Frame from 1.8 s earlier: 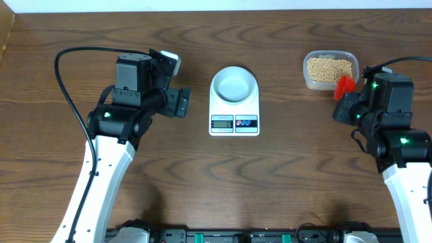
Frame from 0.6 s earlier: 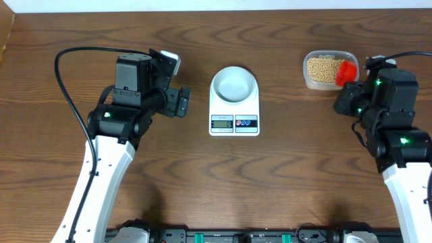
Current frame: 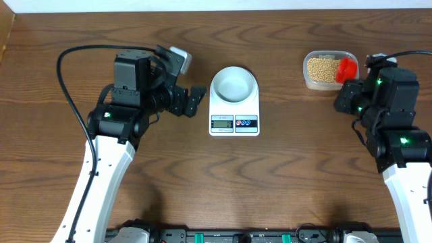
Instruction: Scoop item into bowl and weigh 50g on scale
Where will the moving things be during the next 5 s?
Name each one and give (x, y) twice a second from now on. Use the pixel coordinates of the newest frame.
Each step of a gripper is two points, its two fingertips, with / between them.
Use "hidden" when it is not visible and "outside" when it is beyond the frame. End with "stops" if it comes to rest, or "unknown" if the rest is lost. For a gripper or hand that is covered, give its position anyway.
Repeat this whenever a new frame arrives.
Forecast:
red scoop: (347, 71) (348, 67) (347, 69) (346, 73) (344, 67) (343, 60) (346, 65) (349, 62) (346, 58) (344, 63) (344, 68)
robot's left gripper: (176, 75)/(205, 90) (182, 80)/(207, 99) stops
robot's right gripper: (346, 82)/(346, 82) (347, 78)/(347, 78) (347, 79)/(347, 79) (346, 85)/(346, 85) (344, 82)/(344, 82) (347, 65)/(347, 65) (354, 68)/(354, 68) (356, 59)/(356, 59) (355, 53)/(355, 53) (345, 60)/(345, 60) (348, 64)/(348, 64)

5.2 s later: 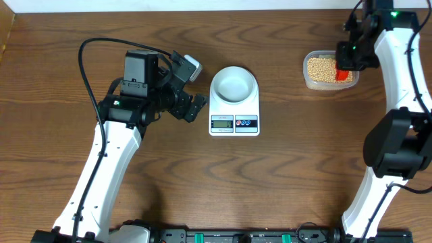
red scoop: (343, 70) (341, 72) (338, 72) (332, 72) (331, 72) (332, 71) (331, 71) (330, 70) (333, 70) (334, 65) (335, 60)
robot's right gripper: (343, 67)/(343, 67) (341, 69)/(341, 69) (336, 68)/(336, 68) (328, 75)/(328, 75) (327, 75)/(327, 75) (331, 76)/(331, 76) (335, 74)/(335, 74) (334, 73)/(334, 73) (340, 71)/(340, 71) (345, 68)/(345, 68) (347, 64)/(347, 64)

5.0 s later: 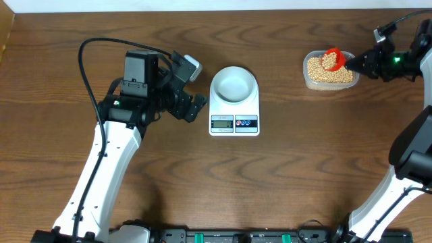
red scoop: (335, 60) (329, 56) (307, 53) (278, 56) (254, 62) (238, 68) (234, 73) (230, 79) (228, 82) (226, 82) (229, 78)
robot's right gripper: (347, 64)/(347, 64) (345, 61)/(345, 61) (320, 57)/(320, 57) (282, 60)/(282, 60) (256, 63)/(256, 63) (248, 72)/(248, 72) (247, 75)/(247, 75) (244, 79)/(244, 79) (238, 84)/(238, 84) (236, 87)/(236, 87) (240, 83)/(240, 83)

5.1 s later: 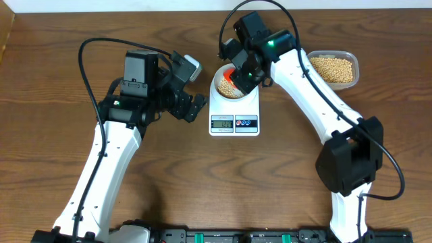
red scoop: (230, 77) (232, 71) (245, 59) (290, 34) hidden hidden hidden hidden (330, 70) (329, 68) (334, 65)
robot's right gripper: (240, 82)/(240, 82) (243, 77)/(243, 77) (247, 70)/(247, 70) (307, 51)/(307, 51) (344, 59)/(344, 59) (338, 72)/(338, 72) (341, 77)/(341, 77) (331, 77)/(331, 77) (328, 73)/(328, 73) (331, 72)/(331, 72) (339, 70)/(339, 70)

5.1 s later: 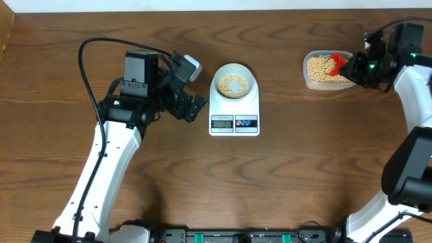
red scoop: (335, 65) (328, 57) (320, 50) (304, 44) (264, 47) (245, 57) (240, 63) (236, 69) (235, 70) (236, 67) (236, 66)
robot's right gripper: (341, 70)/(341, 70) (345, 65)/(345, 65) (339, 61)/(339, 61) (314, 51)/(314, 51) (271, 56)/(271, 56) (255, 65)/(255, 65) (246, 76)/(246, 76) (242, 79)/(242, 79) (245, 76)/(245, 76) (247, 76)/(247, 76) (249, 69)/(249, 69)

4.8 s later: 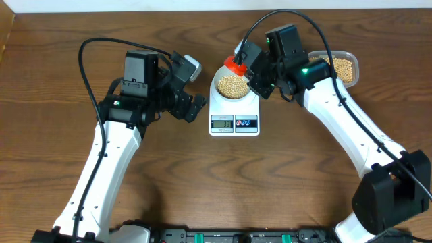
red scoop: (236, 66) hidden hidden hidden hidden hidden hidden hidden (329, 70) (325, 68) (330, 69)
robot's right gripper: (247, 75)/(247, 75) (280, 53)/(280, 53) (324, 67)/(324, 67) (342, 78)/(342, 78) (335, 75)/(335, 75) (340, 73)/(340, 73) (335, 77)/(335, 77) (329, 76)/(329, 76) (328, 74)/(328, 74) (329, 72)/(329, 72) (337, 73)/(337, 73)

